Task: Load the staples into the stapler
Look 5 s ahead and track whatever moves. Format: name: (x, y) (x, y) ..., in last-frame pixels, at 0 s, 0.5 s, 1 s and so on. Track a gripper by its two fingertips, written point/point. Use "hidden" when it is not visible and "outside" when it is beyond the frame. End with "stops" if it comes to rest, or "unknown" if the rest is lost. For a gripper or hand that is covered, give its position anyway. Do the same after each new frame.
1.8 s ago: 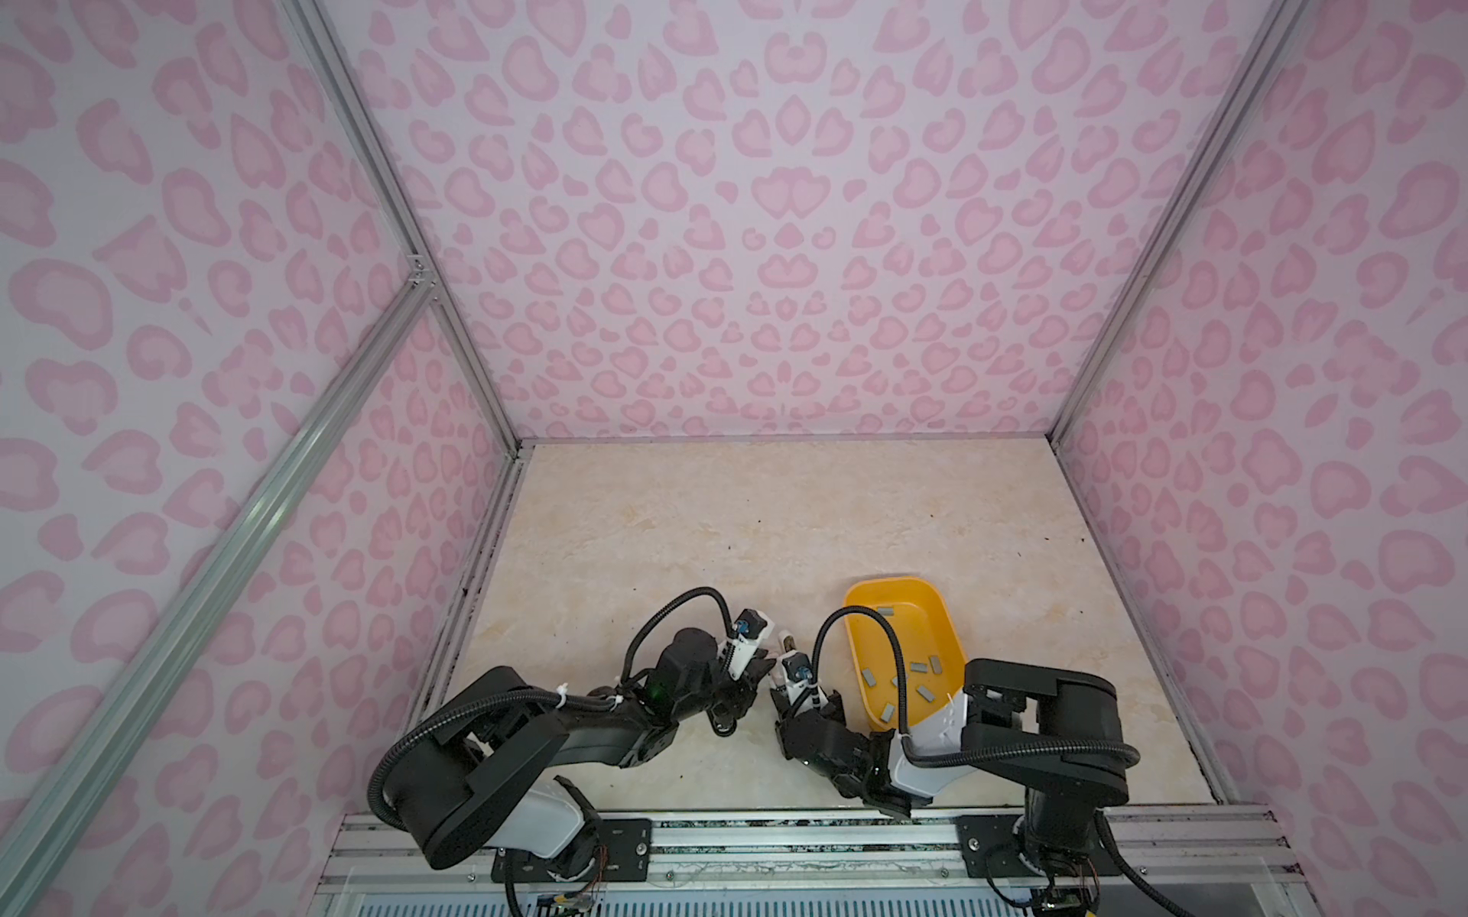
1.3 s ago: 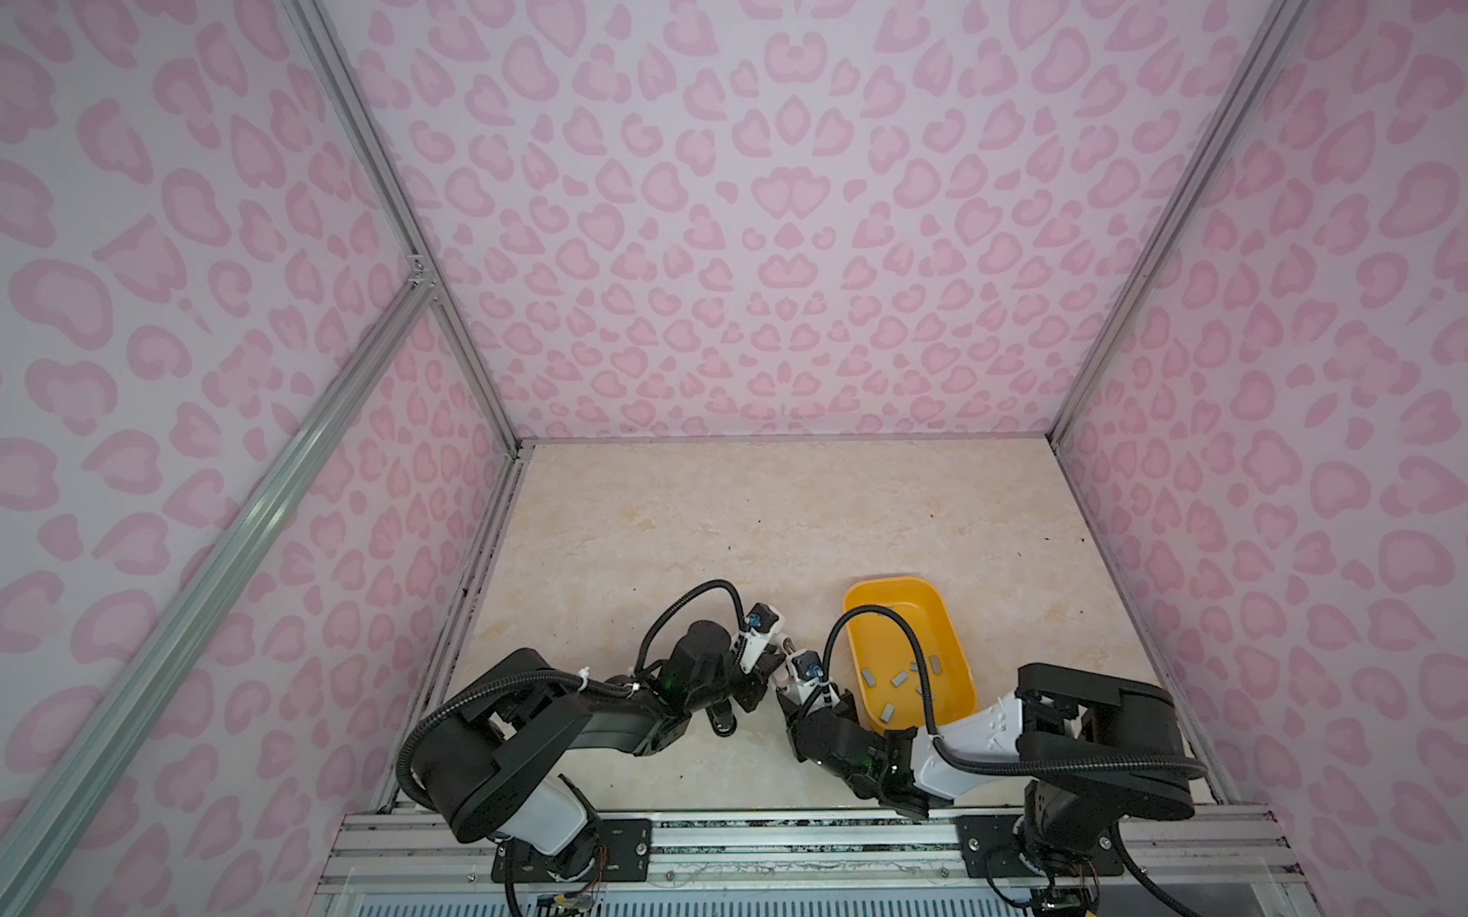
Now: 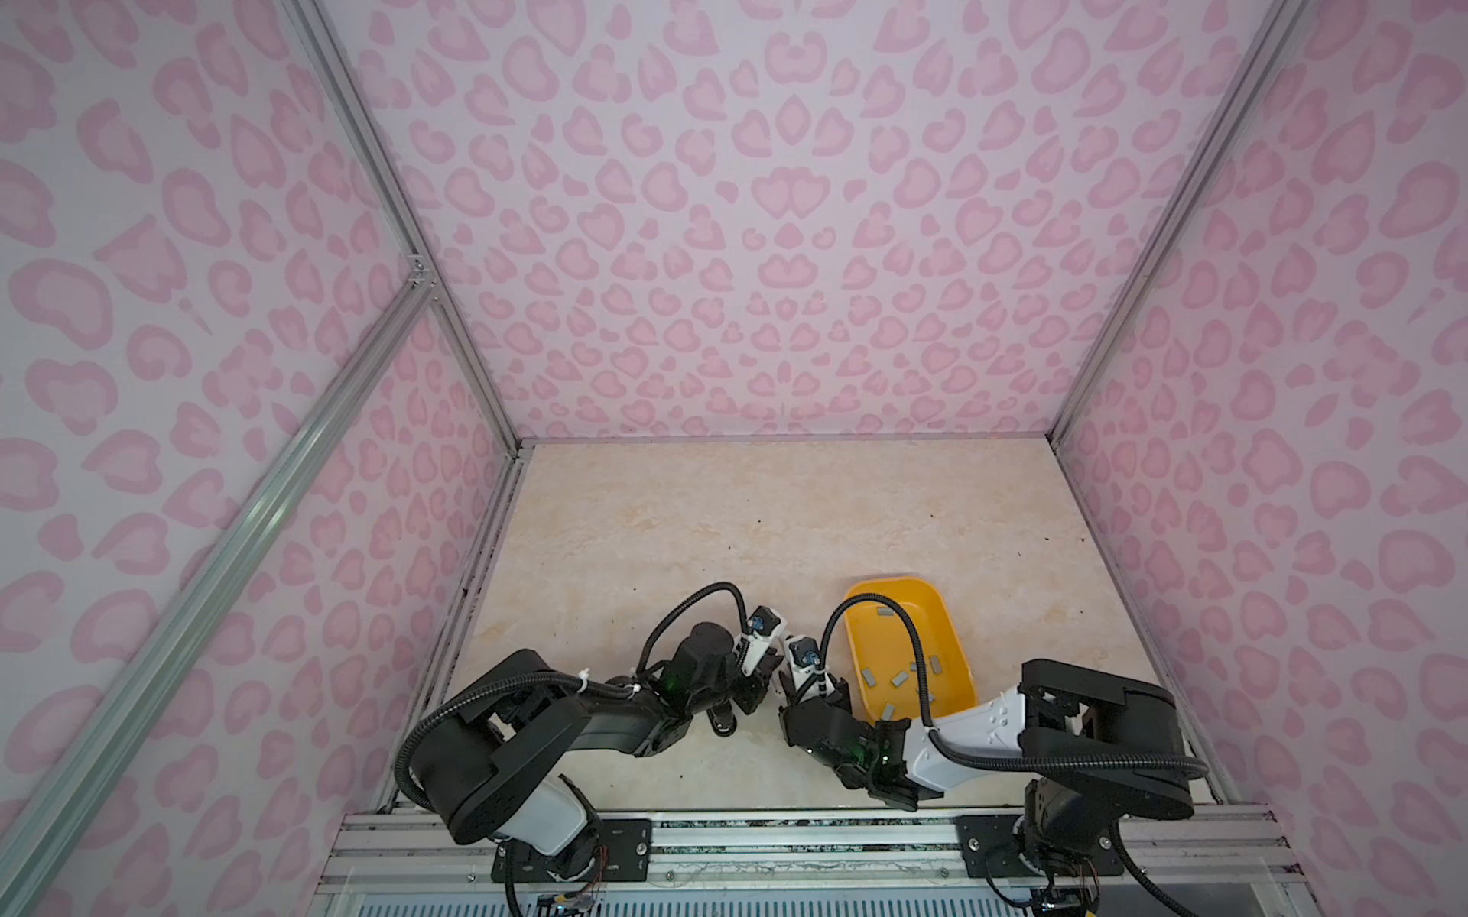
yellow tray of staples: (908, 651) (908, 651) (908, 651) (911, 651) (931, 652) (945, 653) stops
robot's left gripper: (777, 654)/(784, 661) (776, 654)/(782, 661) (763, 649)/(774, 660) (718, 596)/(743, 604) (713, 591)/(739, 595) (728, 578)/(754, 581) (737, 584)/(763, 587) (730, 587)/(754, 587) (741, 592)/(764, 592) (748, 597)/(771, 598) (783, 621)/(803, 630)
robot's right gripper: (780, 677)/(790, 673) (783, 679)/(793, 675) (776, 675)/(791, 668) (806, 690)/(830, 680) (811, 700)/(845, 686) (796, 697)/(833, 681) (796, 696)/(824, 683) stops

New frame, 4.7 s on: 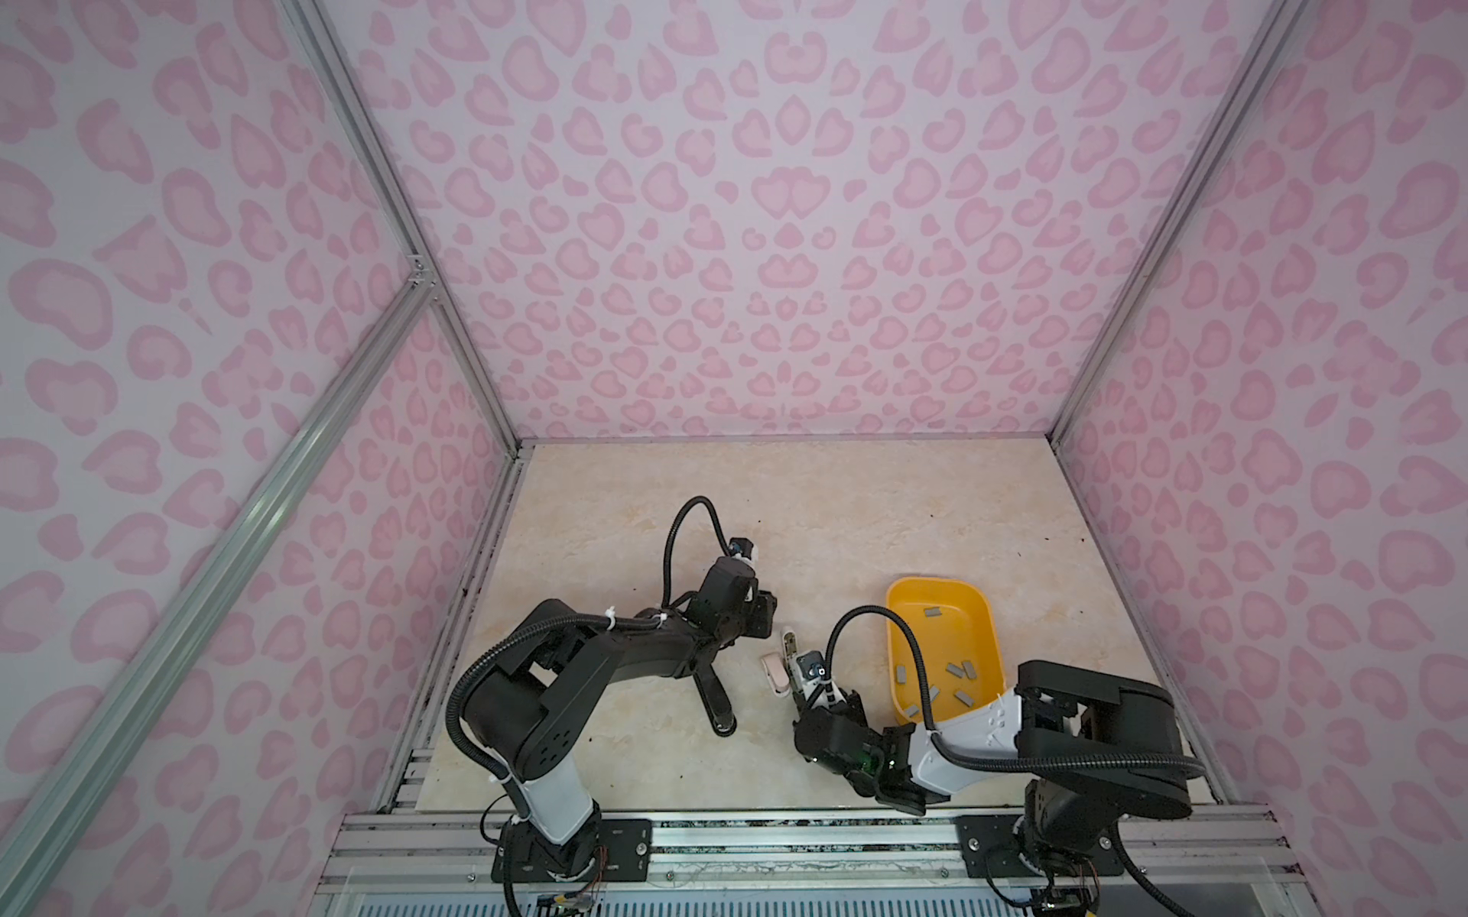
robot's left gripper: (757, 600)/(778, 603) (789, 624)/(808, 636) (807, 631)/(824, 646) (795, 630)/(813, 645) (791, 628)/(809, 643) (789, 626)/(807, 642) (785, 624)/(803, 639) (786, 622)/(804, 637) (790, 624)/(806, 638) stops
robot's right gripper: (799, 695)/(810, 689) (812, 692)/(822, 688) (818, 694)/(833, 688) (821, 692)/(839, 684) (811, 669)/(831, 661) (799, 673)/(815, 665) (798, 658)/(817, 651) stops

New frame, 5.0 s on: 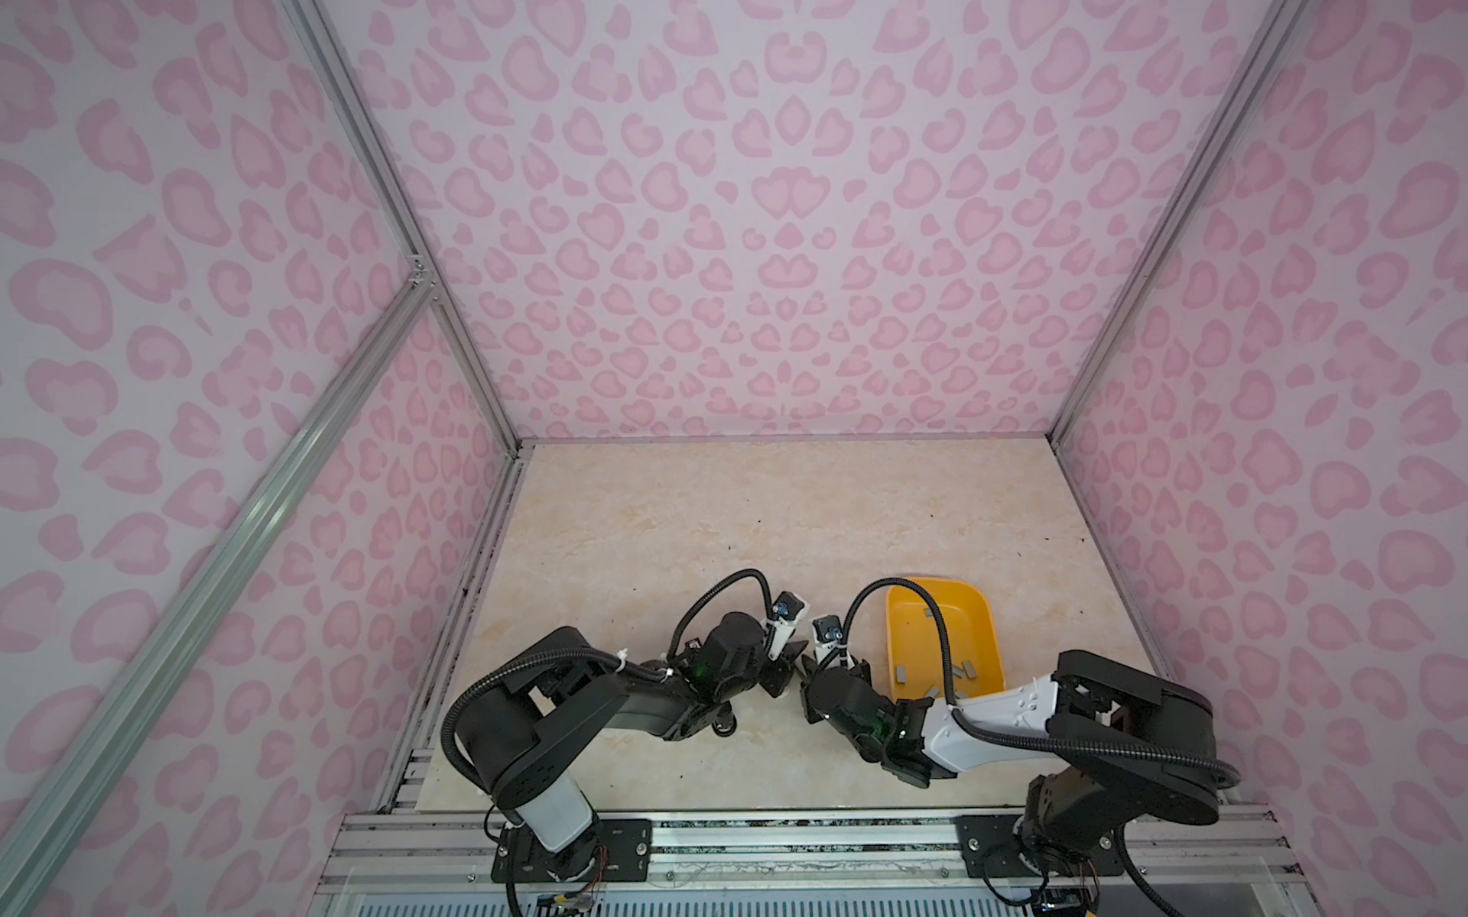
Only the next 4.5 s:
robot's left gripper: (796, 633)/(808, 645) (797, 634)/(809, 646) (797, 632)/(809, 644) (738, 584)/(758, 589) (651, 583)/(683, 579) (515, 620)/(557, 599) (529, 607)/(571, 591) (545, 573)/(586, 562) (548, 572)/(605, 559) (549, 572)/(606, 559)
robot's right gripper: (803, 661)/(813, 658) (805, 662)/(815, 659) (801, 661)/(812, 658) (824, 594)/(863, 591) (995, 548)/(1058, 575) (1053, 595)/(1095, 635) (996, 568)/(1044, 586) (980, 554)/(1031, 562) (968, 555)/(1025, 560) (967, 554)/(1024, 558)

